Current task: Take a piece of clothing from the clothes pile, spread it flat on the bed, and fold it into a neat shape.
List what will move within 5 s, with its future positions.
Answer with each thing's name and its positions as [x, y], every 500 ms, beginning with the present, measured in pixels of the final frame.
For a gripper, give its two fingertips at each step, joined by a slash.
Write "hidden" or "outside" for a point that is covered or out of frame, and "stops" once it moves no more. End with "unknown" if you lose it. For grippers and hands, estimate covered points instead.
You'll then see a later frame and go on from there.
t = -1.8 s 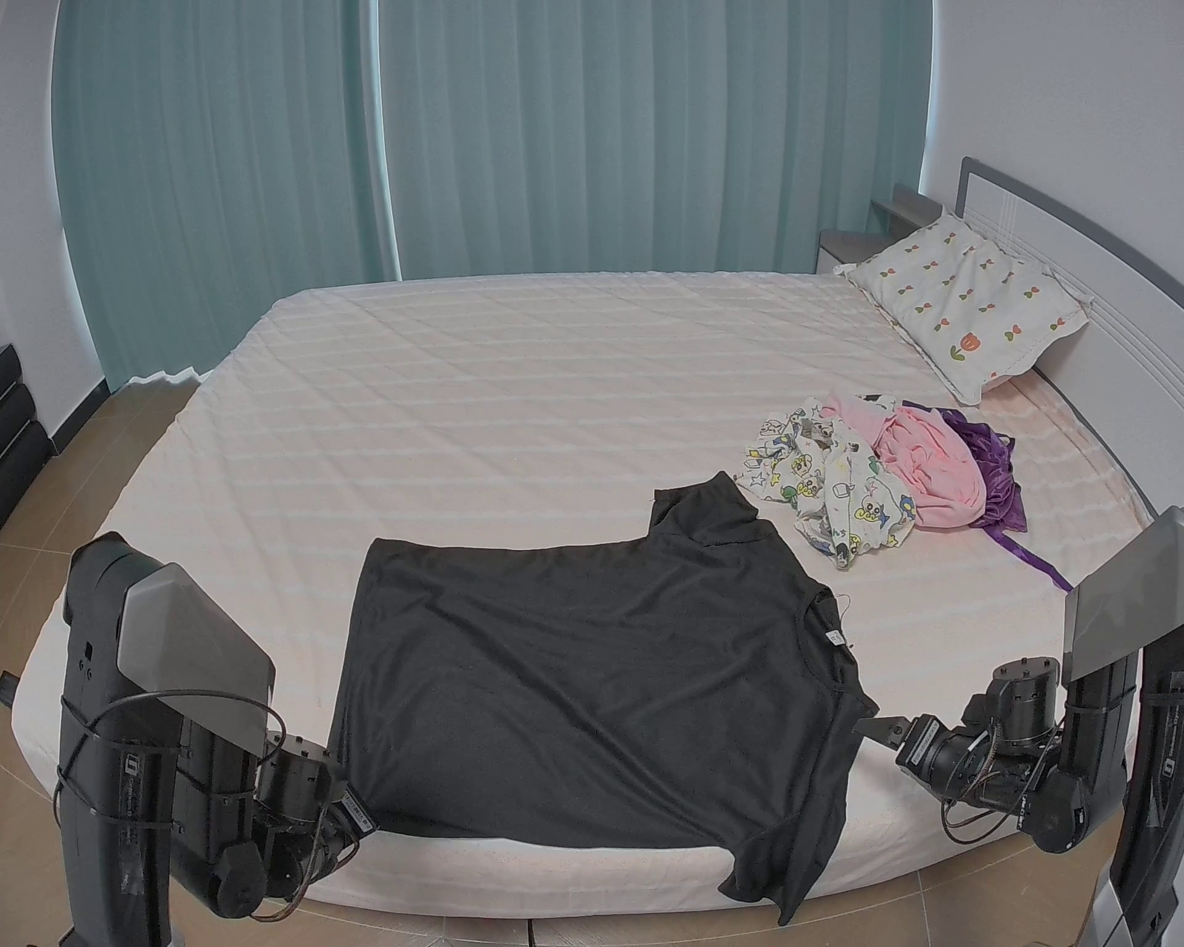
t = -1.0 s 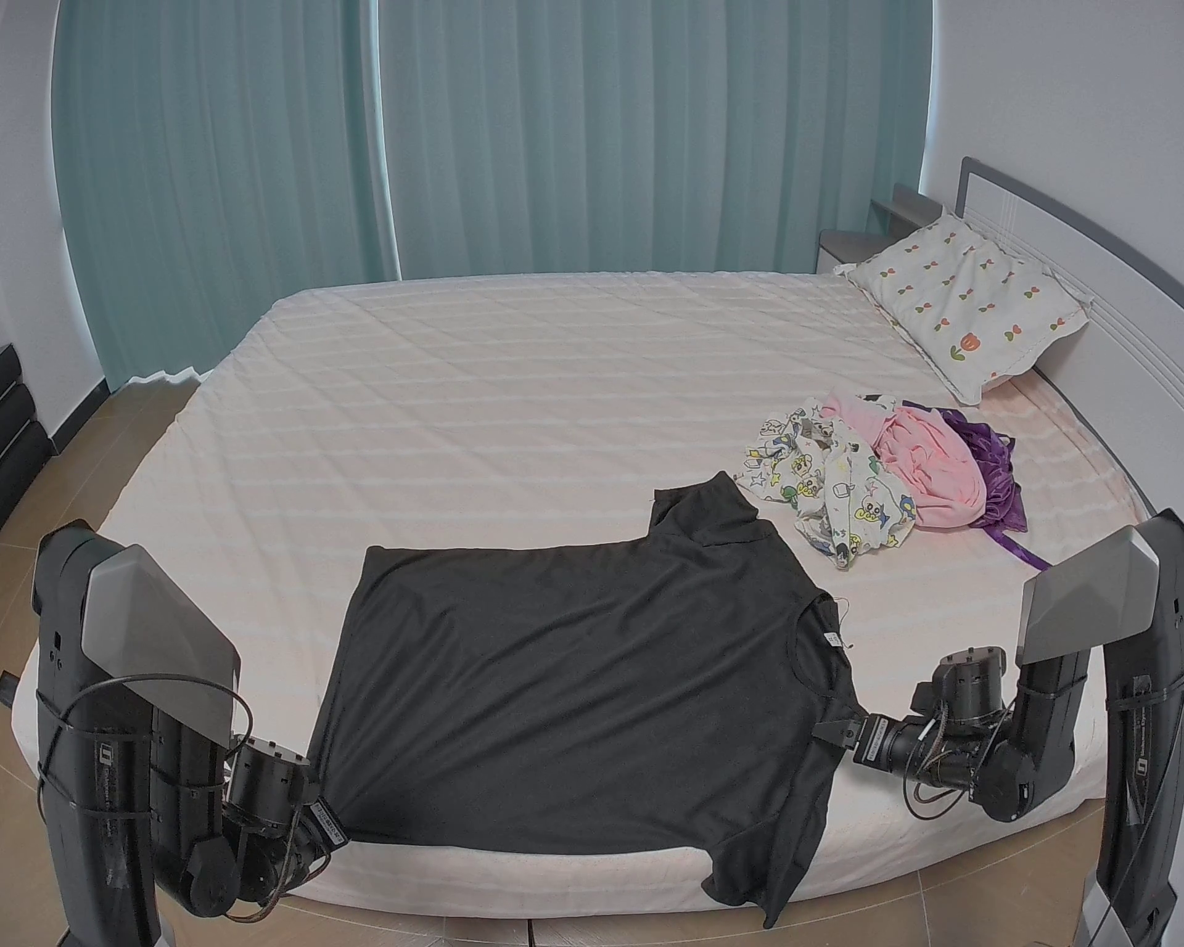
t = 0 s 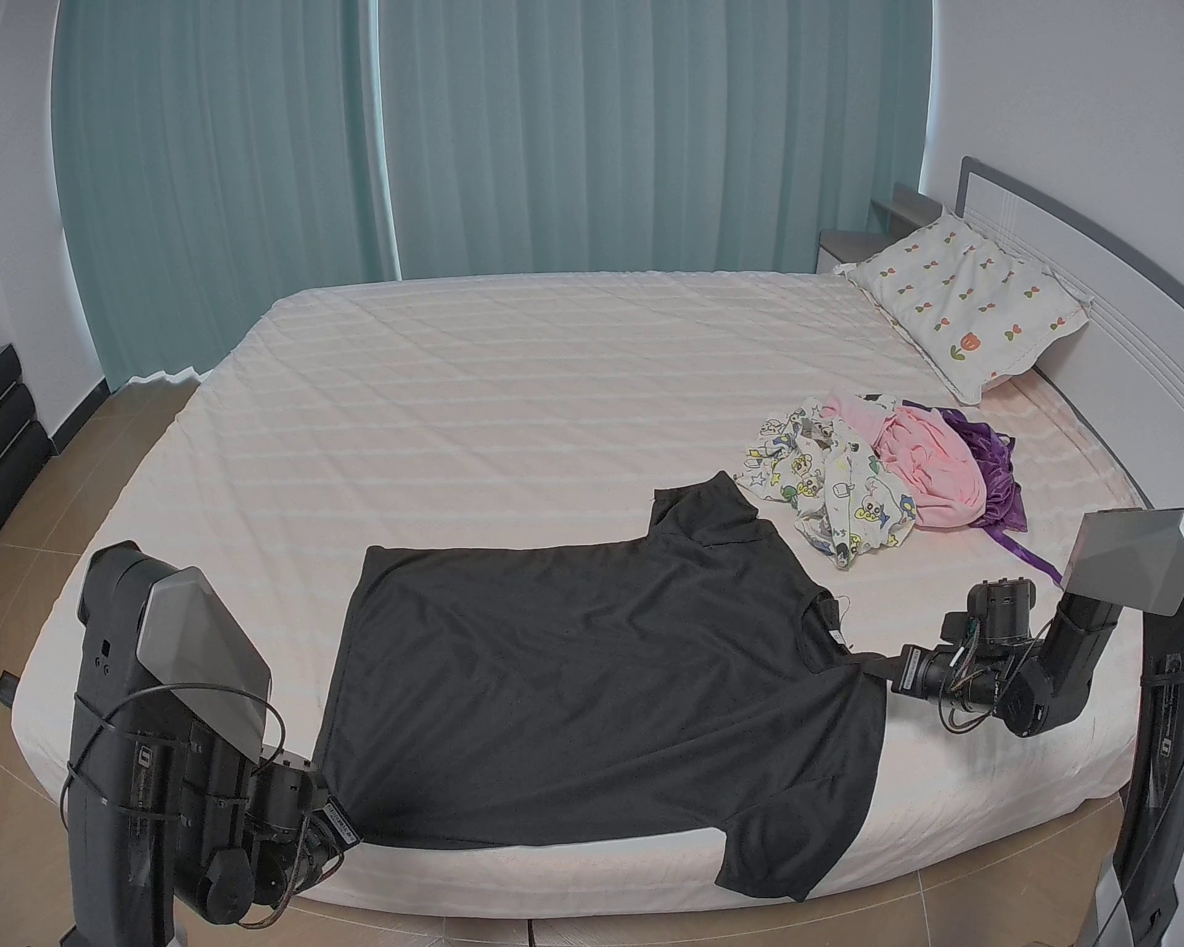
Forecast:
black T-shirt: [612, 692] [612, 686] [611, 679] [612, 668] [612, 662] [612, 662] [612, 660] [612, 661] [612, 662] [614, 671] [614, 685]
robot's left gripper: [327, 825]/[331, 823] [328, 821]/[331, 819] [318, 788]/[322, 785] [320, 708]/[323, 705] [329, 706]/[332, 703] [327, 710]/[329, 707] [320, 709]/[323, 706] [320, 708]/[323, 705] [318, 708]/[321, 705] [303, 716]/[307, 714] [304, 773]/[308, 771]
robot's right gripper: [869, 665]/[897, 673] [847, 698]/[898, 713] [845, 713]/[853, 715] [841, 642]/[844, 643] [823, 632]/[875, 651] [796, 754]/[856, 769] [774, 815]/[847, 817] [780, 818]/[818, 820] [822, 818]/[826, 818] [879, 806]/[882, 806] [907, 812]/[911, 812]

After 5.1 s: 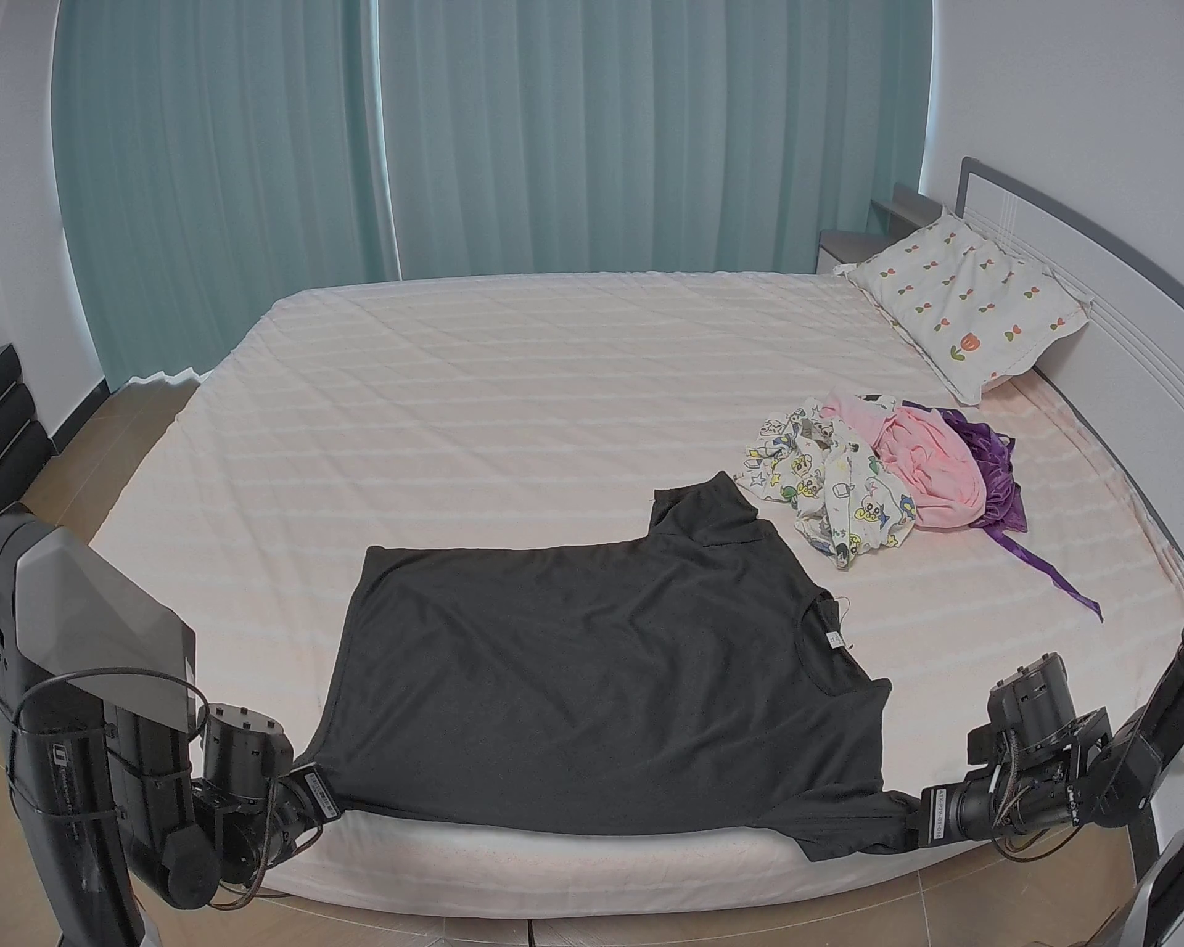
robot's left gripper: [305, 785]/[310, 783] [305, 833]/[310, 832] [302, 835]/[307, 834] [307, 755]/[311, 754] [323, 720]/[328, 719] [336, 699]/[341, 697] [347, 687]/[353, 683] [297, 700]/[354, 653] [301, 720]/[345, 657] stops
robot's right gripper: [911, 817]/[915, 816] [927, 835]/[932, 834] [920, 791]/[924, 790] [901, 712]/[905, 712] [882, 680]/[886, 680] [853, 661]/[857, 662] [831, 648]/[842, 652] [806, 615]/[861, 668] [775, 642]/[827, 701] [760, 649]/[813, 706] [798, 675]/[801, 679]

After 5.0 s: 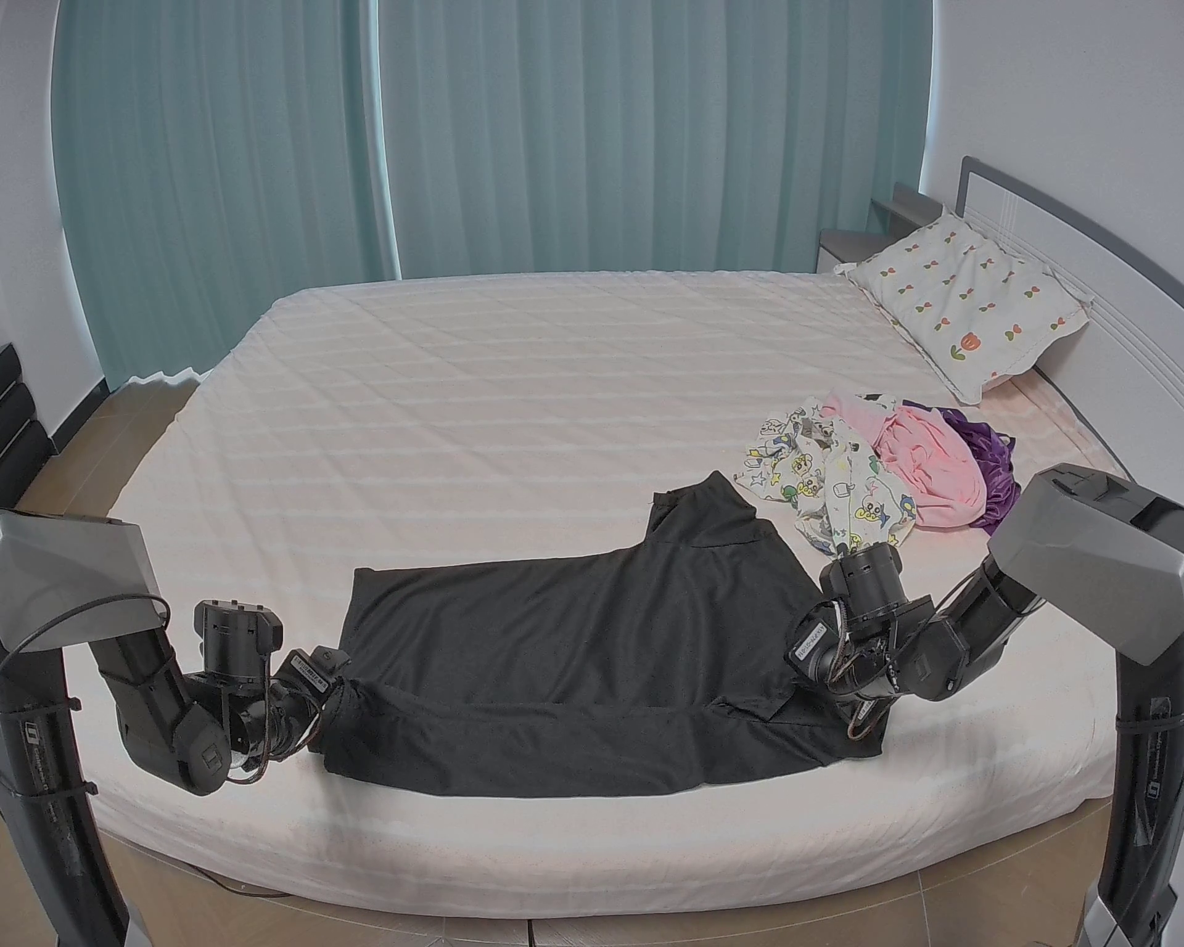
robot's left gripper: [301, 722]/[344, 660] [301, 724]/[345, 662] [301, 725]/[345, 664] [301, 725]/[345, 664] [305, 694]/[359, 645] [328, 688]/[389, 653] [345, 684]/[367, 672] [337, 669]/[340, 667] [328, 662]/[331, 659] [326, 662]/[329, 660] [307, 666]/[310, 664]
robot's right gripper: [798, 675]/[801, 679] [811, 675]/[815, 678] [810, 710]/[846, 735] [809, 679]/[875, 722] [803, 678]/[866, 708] [800, 688]/[864, 713] [804, 687]/[867, 712] [807, 668]/[867, 690] [795, 673]/[855, 688] [828, 686]/[832, 687] [837, 635]/[840, 636]

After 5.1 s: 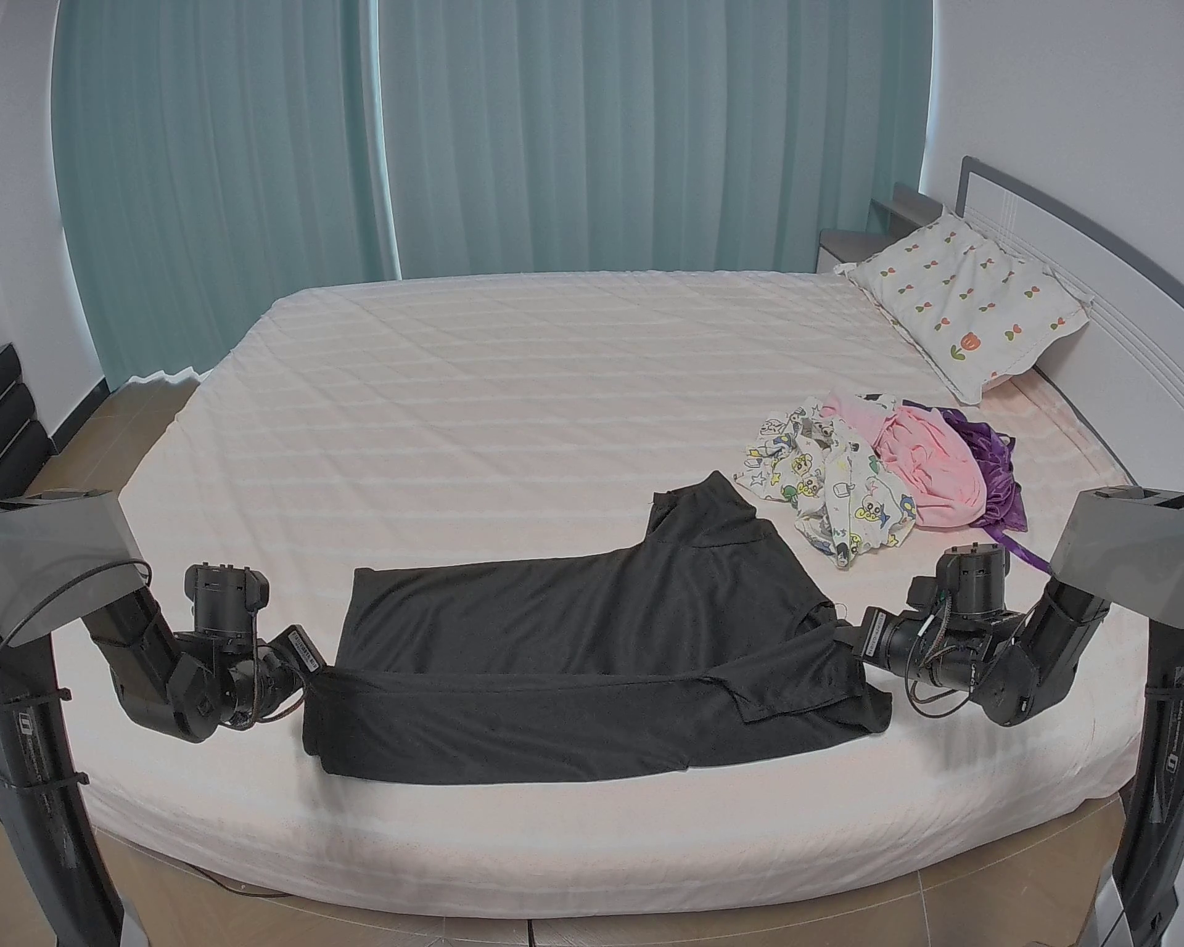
black T-shirt: [607, 657] [607, 655] [607, 655] [607, 655] [607, 655] [609, 692] [610, 745] stops
robot's left gripper: [304, 667]/[307, 665] [313, 663]/[316, 661] [326, 669]/[329, 666] [299, 690]/[353, 645] [278, 689]/[324, 630] [276, 688]/[320, 624] [283, 698]/[325, 635] [289, 684]/[332, 622] [307, 663]/[362, 619] [321, 653]/[378, 618] [345, 638]/[349, 636]
robot's right gripper: [838, 632]/[841, 633] [842, 629]/[845, 630] [837, 642]/[840, 644] [819, 626]/[869, 651] [855, 595]/[897, 645] [843, 602]/[878, 664] [840, 613]/[876, 674] [837, 621]/[874, 680] [836, 623]/[874, 683] [823, 634]/[863, 691] [816, 627]/[860, 679]

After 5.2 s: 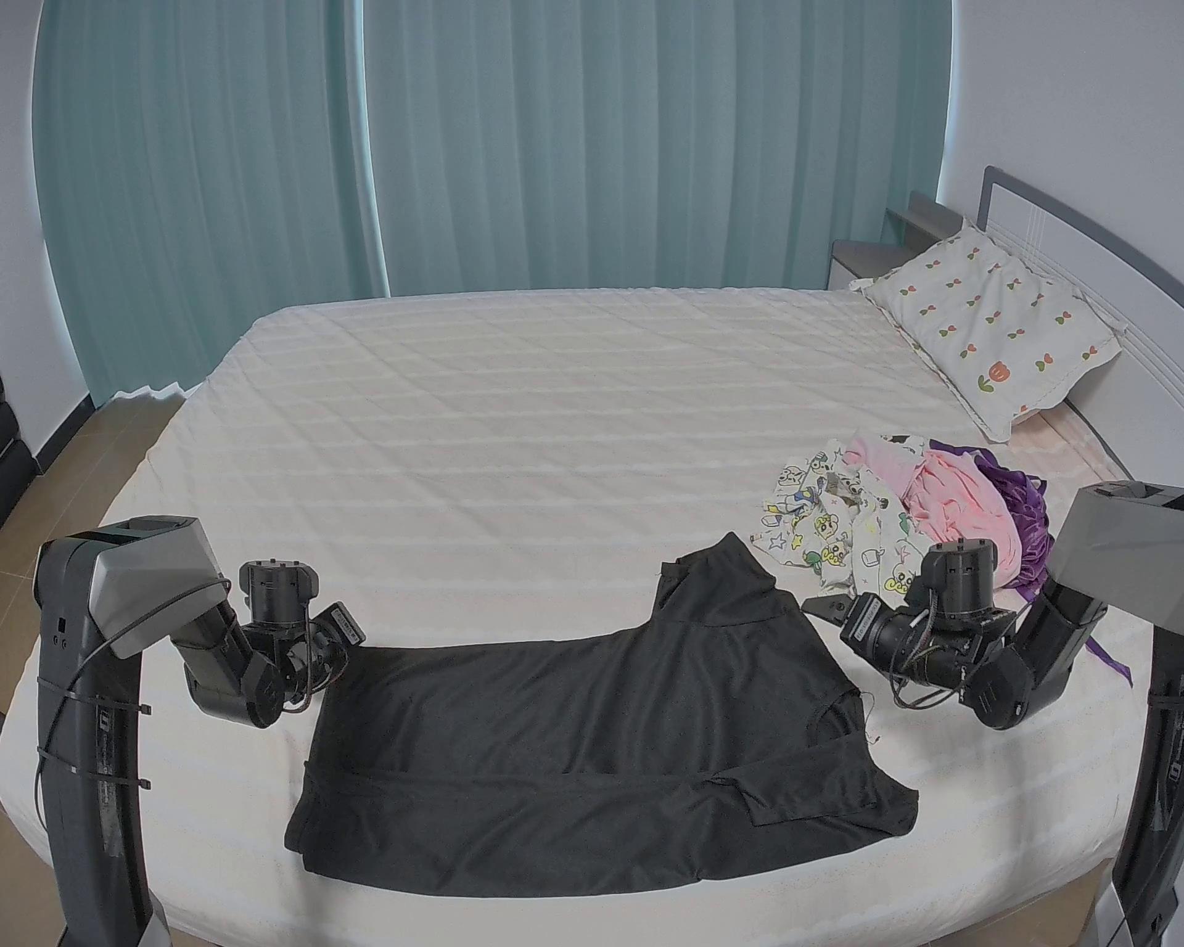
black T-shirt: [610, 751] [609, 750] [609, 749] [608, 745] [606, 737] [605, 737] [605, 753] [605, 768] [605, 779] stops
robot's left gripper: [338, 632]/[341, 630] [331, 627]/[334, 624] [330, 628]/[333, 625] [327, 624]/[330, 621] [309, 607]/[311, 604] [297, 611]/[300, 608] [281, 609]/[284, 606] [281, 657]/[284, 655] [287, 726]/[293, 723] [240, 747]/[300, 718] [250, 711]/[290, 656]
robot's right gripper: [807, 606]/[857, 649] [765, 569]/[822, 594] [747, 583]/[797, 601] [787, 588]/[791, 589] [810, 558]/[812, 560] [806, 559]/[809, 560] [824, 570]/[827, 572] [845, 633]/[848, 634] [850, 706]/[854, 707] [831, 689]/[889, 699] [786, 657]/[844, 672]

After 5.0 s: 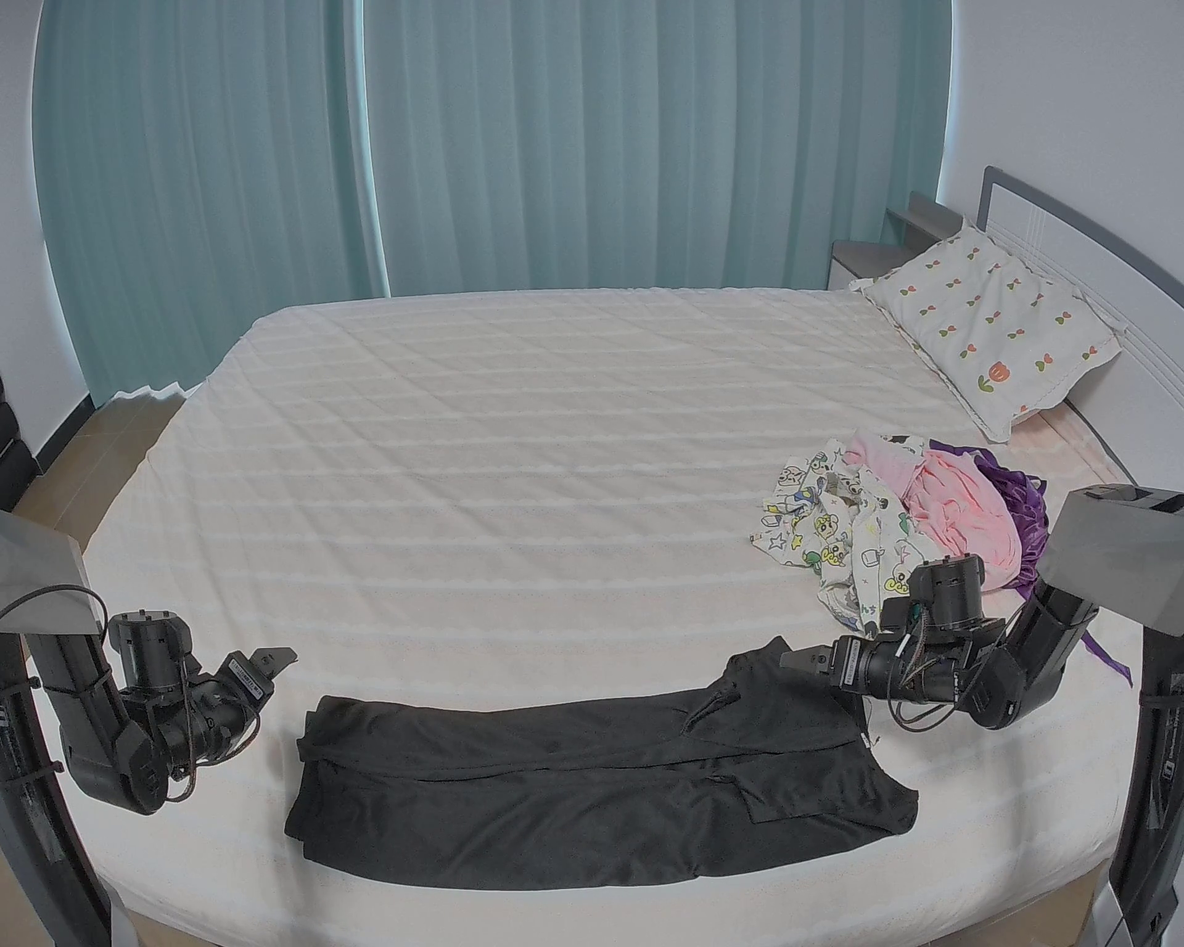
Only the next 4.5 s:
black T-shirt: [605, 779] [605, 779] [603, 780] [602, 782] [601, 777] [600, 752] [599, 737] stops
robot's left gripper: [250, 711]/[290, 656] [257, 716]/[297, 661] [258, 721]/[299, 666] [263, 726]/[304, 672] [266, 744]/[309, 691] [274, 766]/[320, 715] [290, 797]/[345, 753] [298, 796]/[340, 766] [300, 807]/[303, 805] [279, 819]/[326, 798]
robot's right gripper: [786, 657]/[844, 672] [775, 684]/[827, 694] [825, 715]/[828, 715] [826, 721]/[856, 728] [839, 681]/[885, 724] [850, 697]/[889, 747] stops

